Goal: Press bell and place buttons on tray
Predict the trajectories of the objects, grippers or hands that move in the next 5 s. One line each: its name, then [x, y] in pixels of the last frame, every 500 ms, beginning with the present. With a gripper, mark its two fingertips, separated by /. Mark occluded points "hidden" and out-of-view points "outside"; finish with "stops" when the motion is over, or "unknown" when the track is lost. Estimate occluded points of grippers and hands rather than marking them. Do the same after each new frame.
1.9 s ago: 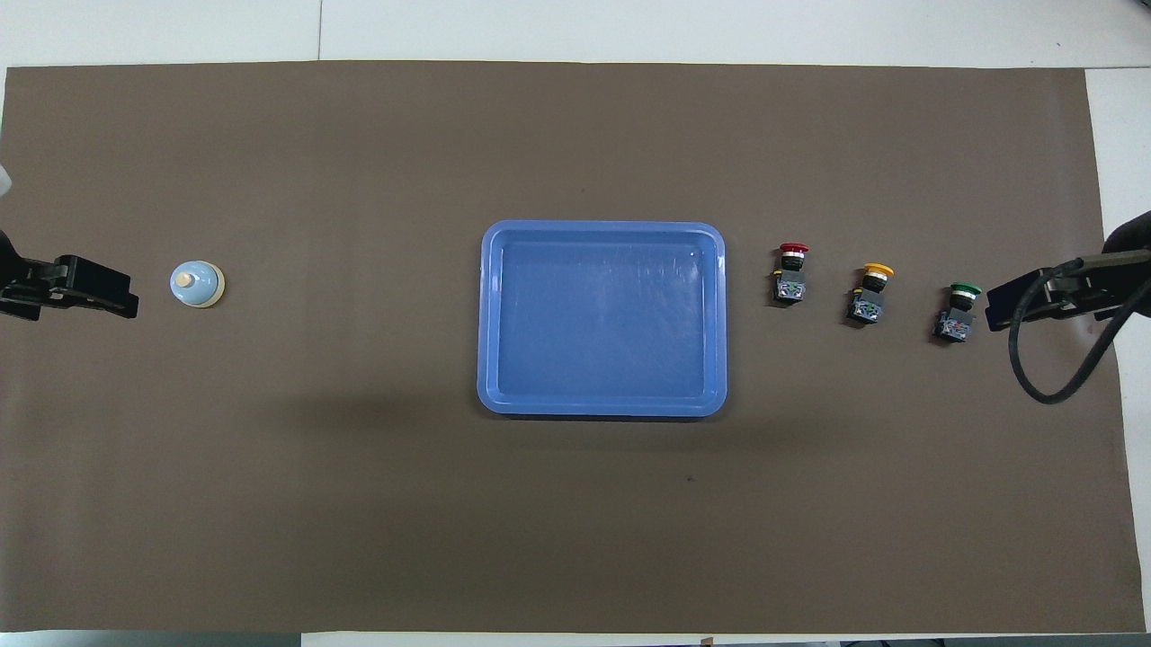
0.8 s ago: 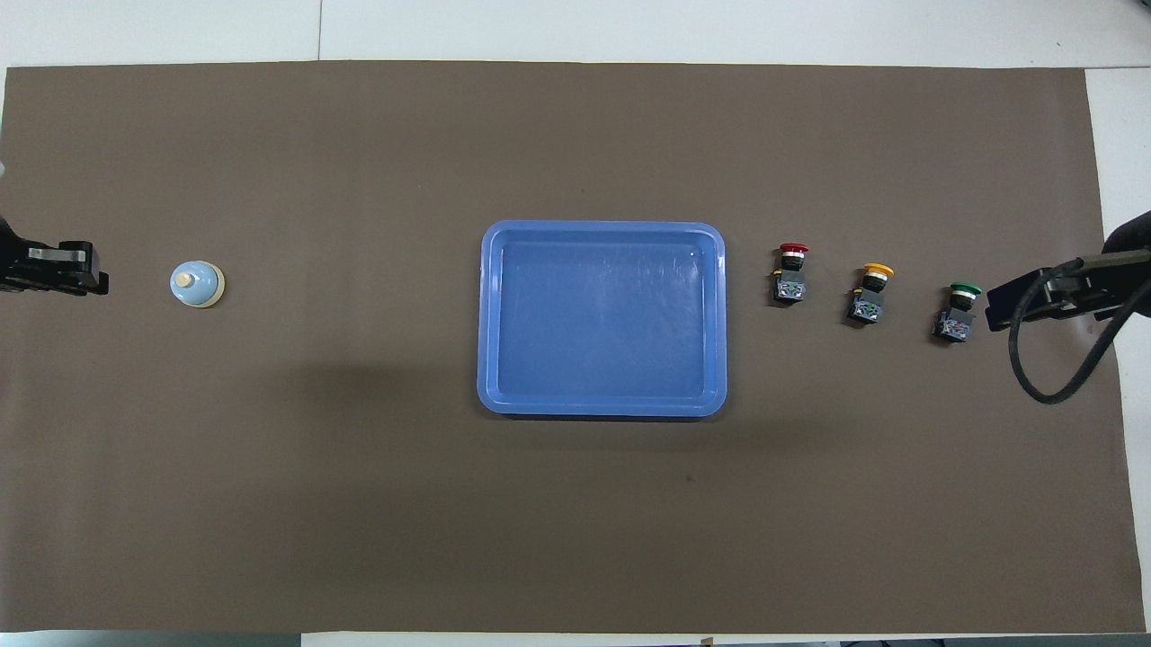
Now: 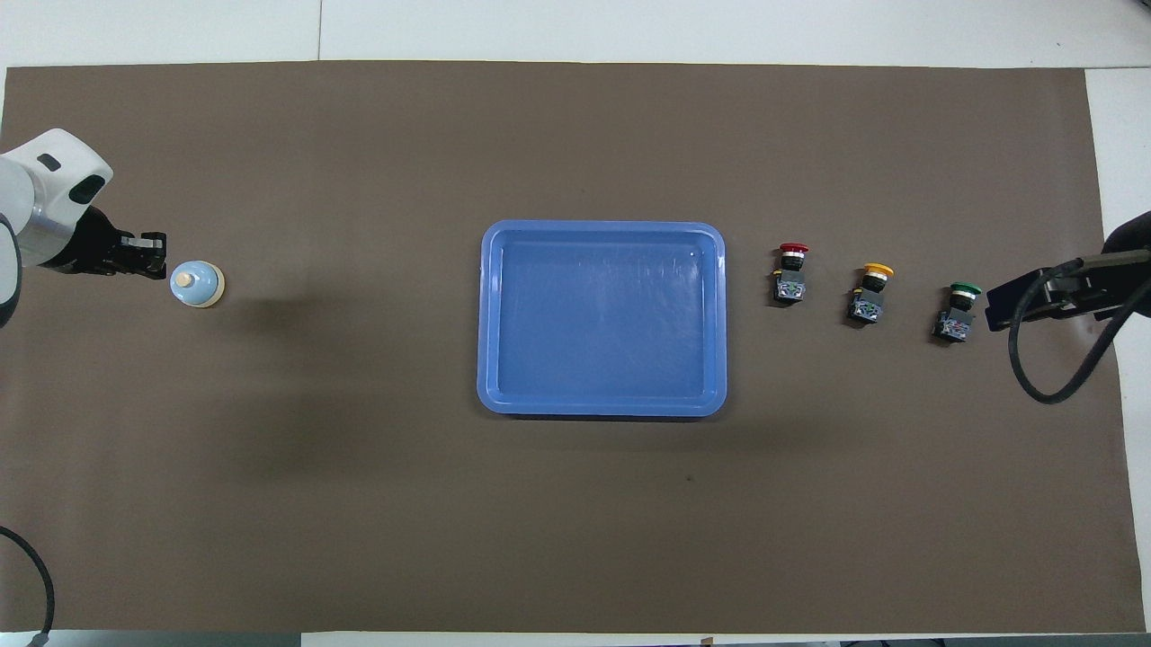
robot's left gripper: [154, 267]/[154, 267] [182, 271]/[181, 271] [184, 269]/[183, 269] [164, 261]/[115, 264] [151, 302]/[66, 305] [157, 312]/[73, 314] [154, 318]/[68, 320] [160, 318]/[74, 319] [148, 313]/[59, 313] [144, 312]/[54, 312] [141, 300]/[50, 300]
robot's right gripper: [1092, 309]/[996, 318] [1092, 309]/[996, 318] [1092, 309]/[996, 318] [1092, 309]/[996, 318] [1092, 309]/[996, 318] [1095, 309]/[998, 318] [1060, 292]/[968, 297] [898, 274]/[825, 268] [839, 273]/[776, 267] [826, 273]/[766, 268] [804, 278]/[767, 275]

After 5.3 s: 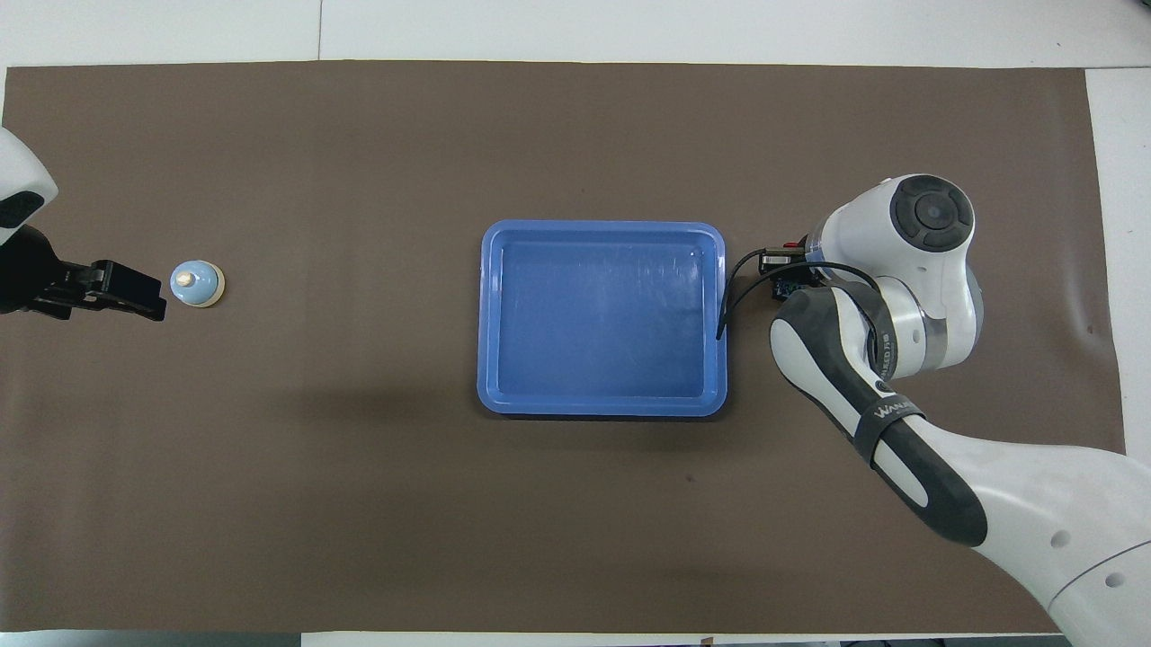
red-capped push button: [789, 271] hidden hidden hidden [656, 316] [656, 316] [656, 316] [656, 316] [656, 316] [656, 316] hidden
yellow-capped push button: hidden hidden [869, 295] [869, 295] [869, 295] [869, 295] [869, 295] [869, 294] [863, 287] [842, 266] hidden
robot's right gripper: [798, 278]/[772, 276] [761, 260]/[732, 260] [675, 297]/[647, 299] [669, 317]/[639, 319] [778, 280]/[709, 275] [919, 271]/[852, 258] [896, 296]/[835, 282] [884, 313]/[829, 301] [864, 313]/[838, 309] [818, 276]/[788, 274] [654, 294]/[624, 295]

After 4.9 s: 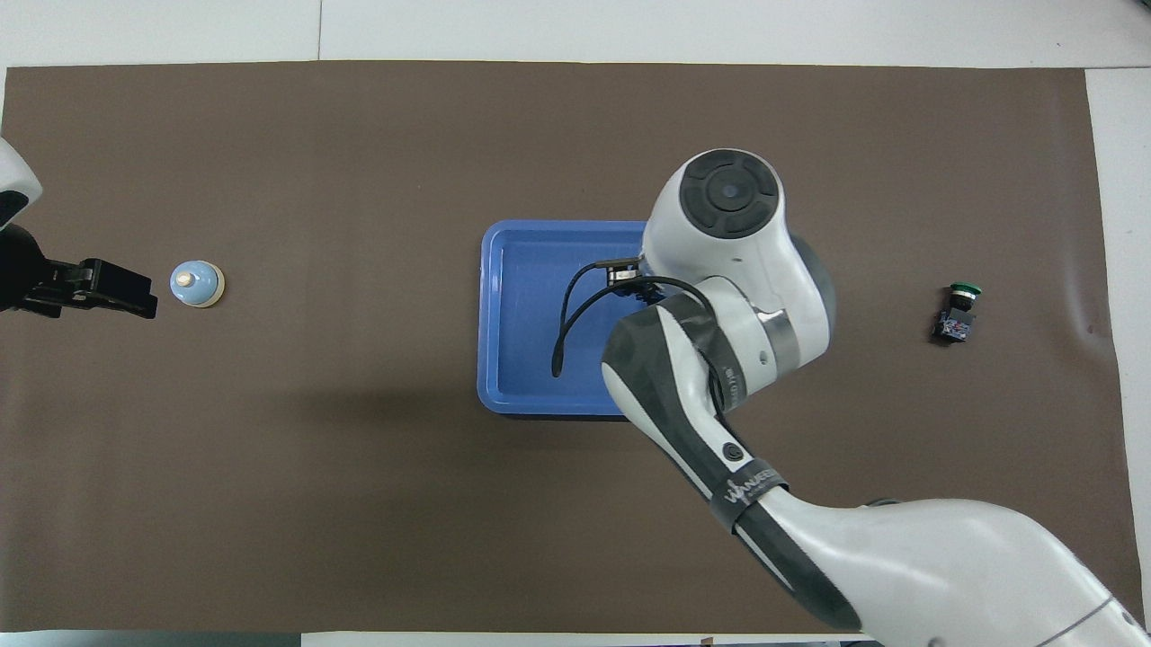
green-capped push button: [957, 315] [957, 315] [957, 315] [957, 315] hidden [957, 315] [956, 314] [954, 312] [928, 282] hidden hidden
robot's right gripper: [674, 290]/[644, 291] [617, 302]/[589, 304] [604, 327]/[577, 330] [655, 317]/[587, 313] [929, 256]/[855, 242] [1006, 289]/[939, 278] [987, 320]/[925, 308] [960, 323]/[930, 317] [926, 289]/[895, 286] [752, 273]/[717, 271] [586, 297]/[554, 295]

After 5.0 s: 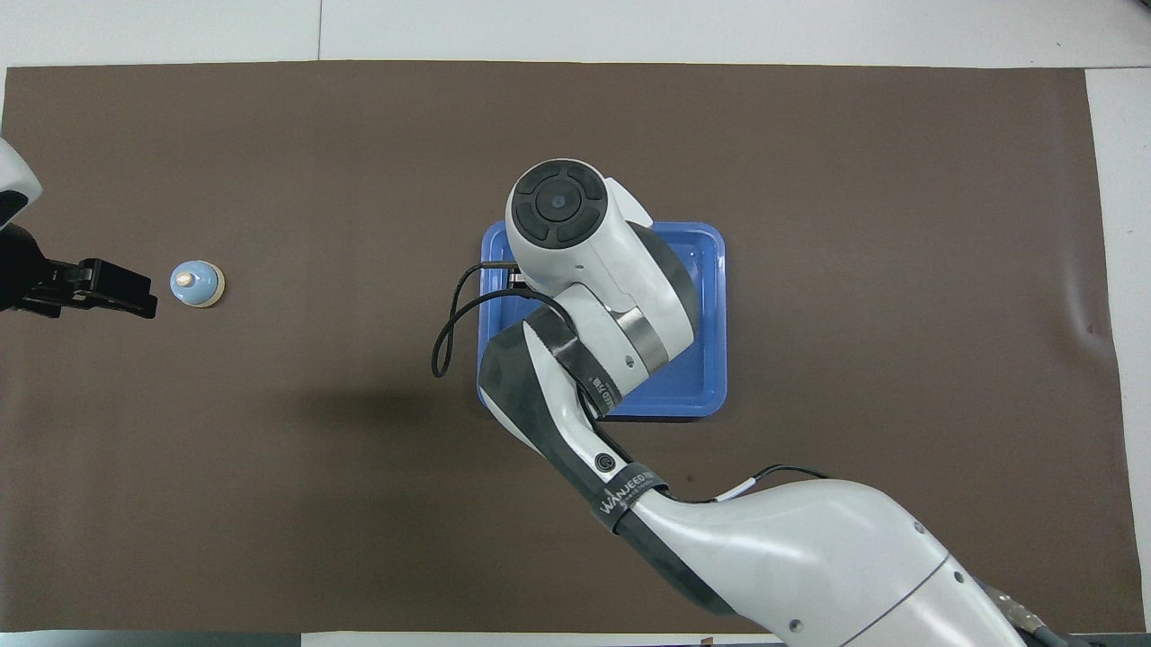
robot's left gripper: [142, 305]/[52, 306] [142, 305]/[52, 306] [142, 305]/[52, 306] [142, 305]/[52, 306] [142, 305]/[52, 306] [142, 305]/[52, 306] [144, 296]/[54, 296] [100, 293]/[88, 294] [164, 277]/[164, 277] [172, 273]/[172, 273] [178, 271]/[178, 271]
robot's right gripper: [587, 297]/[556, 295] [544, 319]/[515, 319] [604, 294]/[538, 282] [854, 234]/[773, 223] [1010, 245]/[924, 239] [1058, 323]/[964, 317] [1077, 313]/[985, 310] [1086, 305]/[992, 303] stops

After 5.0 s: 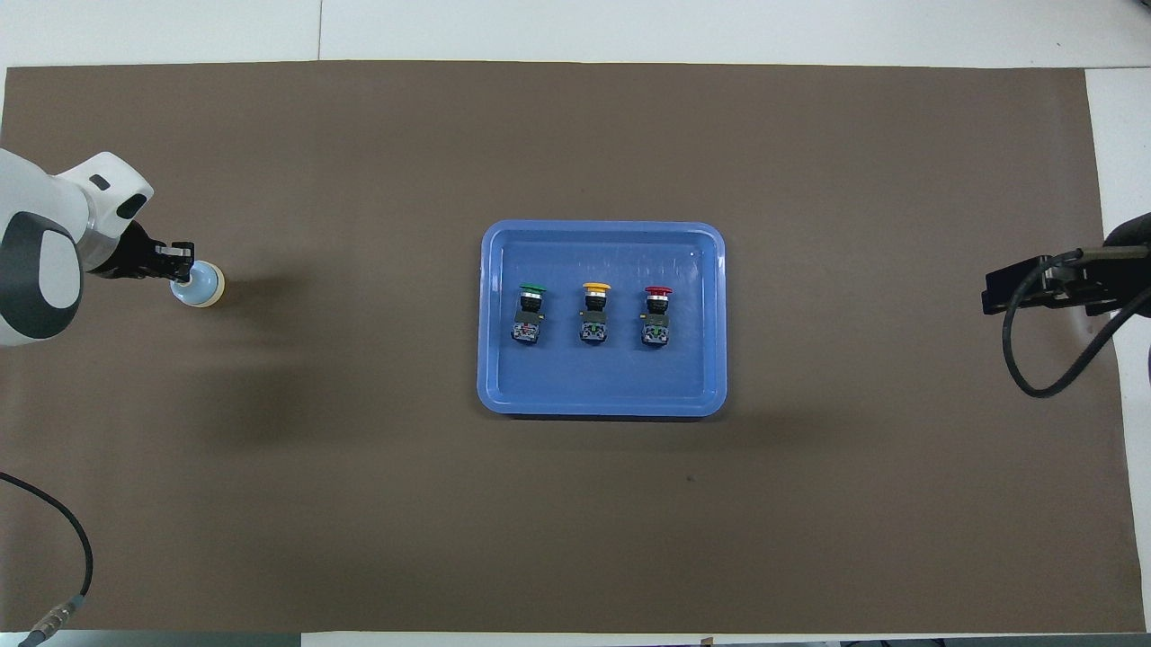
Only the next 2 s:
robot's left gripper: [178, 271]/[178, 271] [168, 266]/[134, 268] [125, 301]/[37, 304] [126, 313]/[35, 314] [120, 304]/[28, 306]

